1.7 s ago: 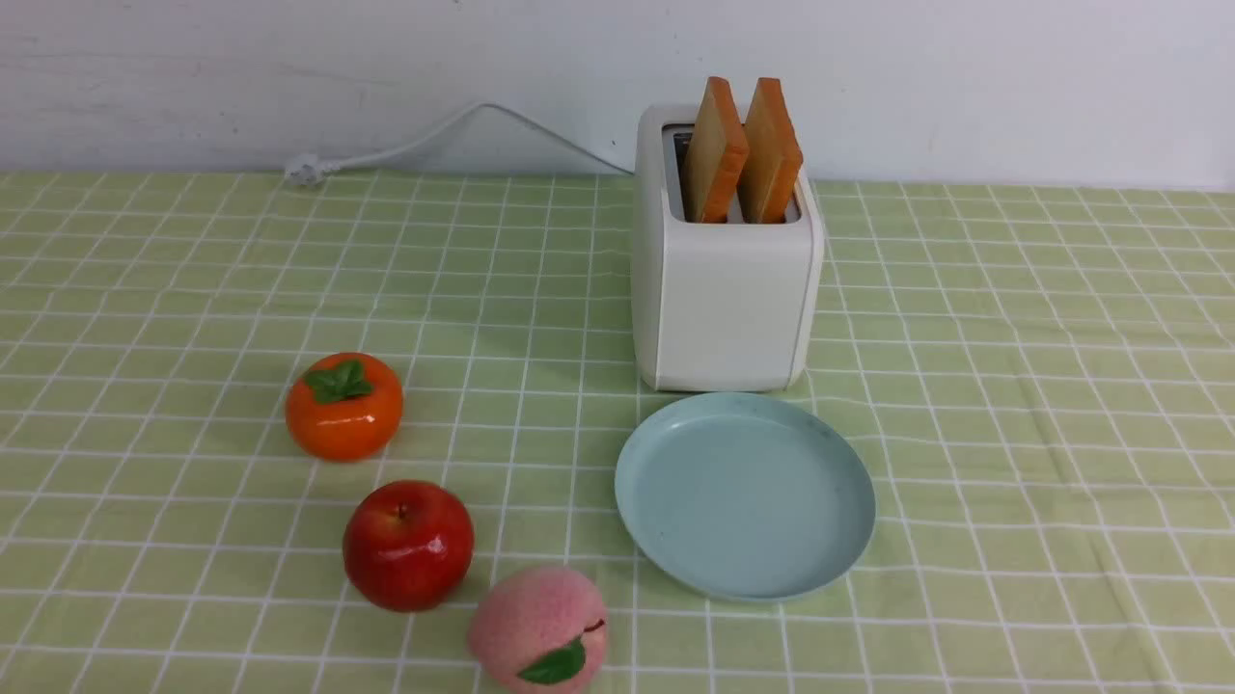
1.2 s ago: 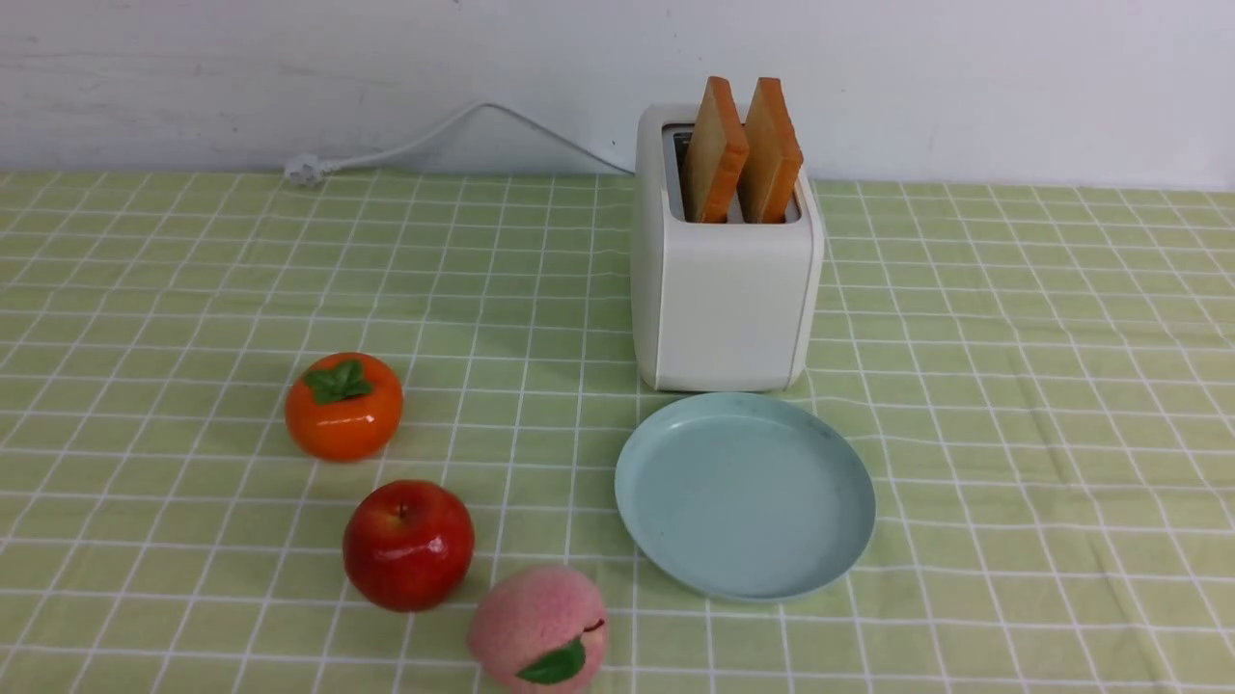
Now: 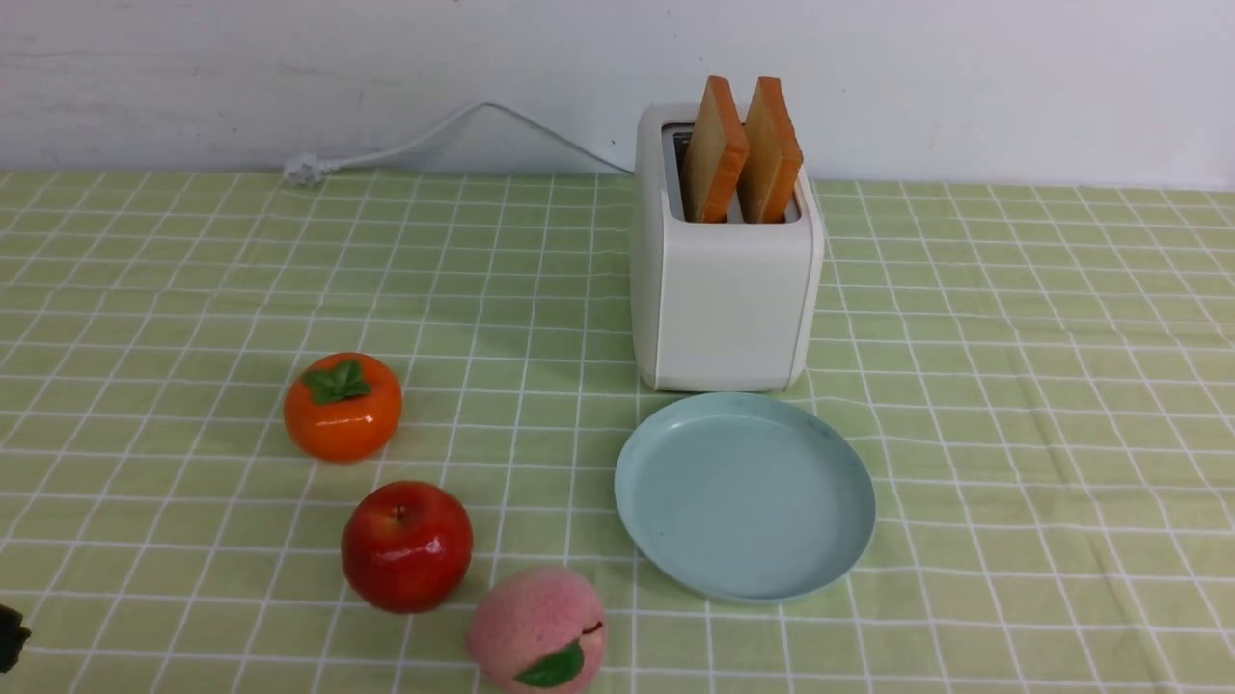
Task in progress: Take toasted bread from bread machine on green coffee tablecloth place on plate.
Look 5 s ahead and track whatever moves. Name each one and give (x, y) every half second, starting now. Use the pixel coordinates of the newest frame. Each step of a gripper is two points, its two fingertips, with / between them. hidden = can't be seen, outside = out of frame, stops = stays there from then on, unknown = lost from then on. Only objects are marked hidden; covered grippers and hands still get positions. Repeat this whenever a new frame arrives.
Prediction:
toasted bread slice: (716, 158) (716, 158) (716, 158) (716, 158) (716, 158) (716, 158) (702, 154) (708, 154) (716, 79) (800, 136) (833, 231)
robot's left gripper: outside (151, 490)/(151, 490) (445, 313)/(445, 313) (611, 261)/(617, 261) (692, 199)/(754, 210) (689, 161)/(749, 173) (686, 156)/(736, 165) (705, 158)/(719, 161) (706, 31)/(722, 33) outside (786, 327)/(801, 326)

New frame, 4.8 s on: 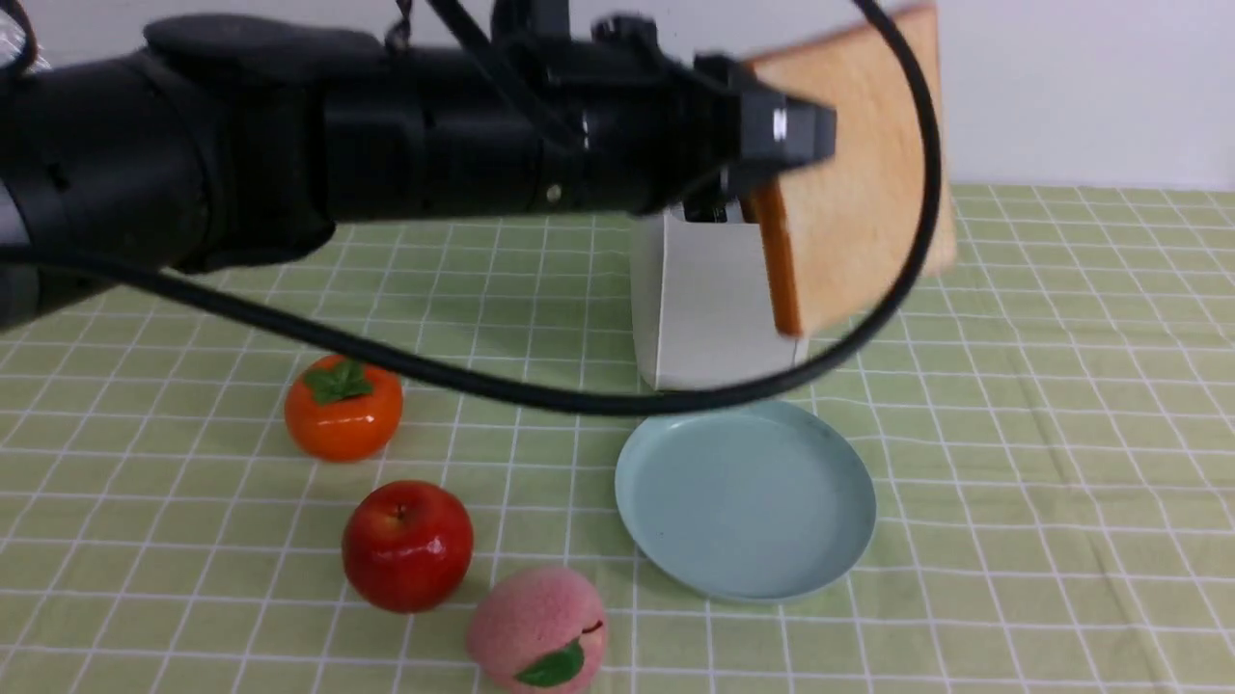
toasted bread slice: (851, 170) (805, 322) (758, 474) (741, 482) (724, 492) stops
toasted bread slice: hidden hidden (770, 158) (770, 158) (770, 158) (770, 158) (770, 158) (770, 158) (770, 158) (765, 154) (780, 90)
robot's left gripper: (803, 132)/(819, 130) (746, 398)/(761, 396) (717, 445)/(763, 437) (647, 422)/(724, 419) (543, 306)/(543, 306) (213, 541)/(213, 541) (96, 600)/(96, 600) (95, 588)/(95, 588) stops
robot's right gripper: outside outside outside outside outside (1121, 358)/(1129, 356) (880, 178)/(889, 176) (761, 133)/(836, 122) (751, 156)/(800, 150) (770, 154)/(786, 152) (787, 75)/(804, 75)

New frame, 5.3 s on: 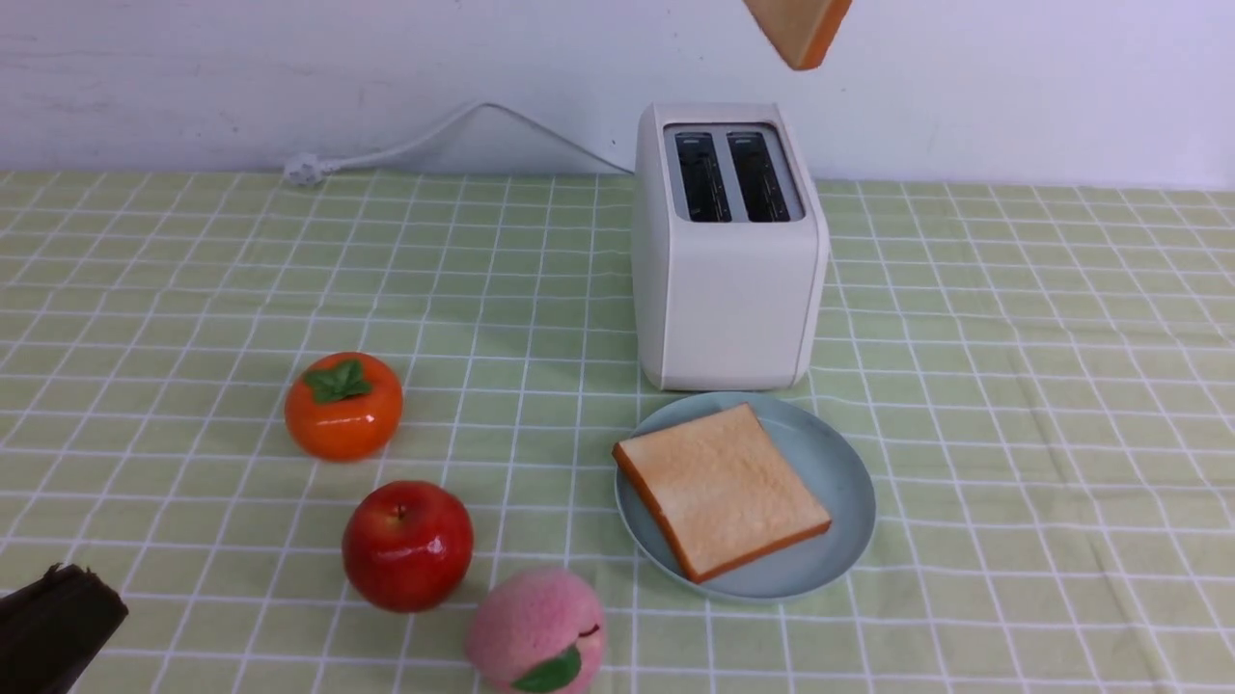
toasted bread slice: (797, 0) (780, 277) (740, 414) (743, 453) (764, 477) (768, 488) stops
robot's left gripper: (98, 591)/(101, 592) (104, 599)/(107, 601) (107, 602)/(112, 605) (109, 605)/(116, 610) (107, 604)/(115, 610) (118, 614)/(119, 614) (126, 624)/(126, 624) stops
robot's right gripper: outside (916, 204)/(934, 202) (737, 344)/(750, 348) (764, 389)/(794, 396) (951, 337)/(1017, 329) outside outside outside outside stops

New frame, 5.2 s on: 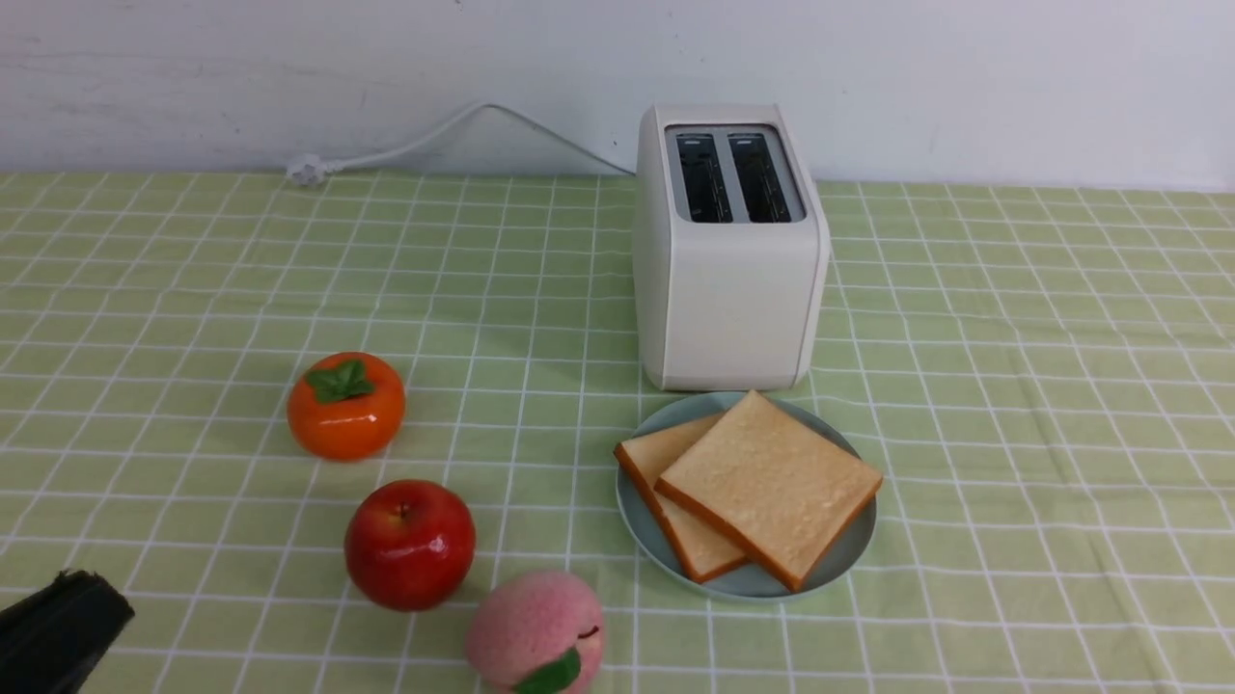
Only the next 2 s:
robot's left gripper: (107, 597)/(110, 598) outside outside stops

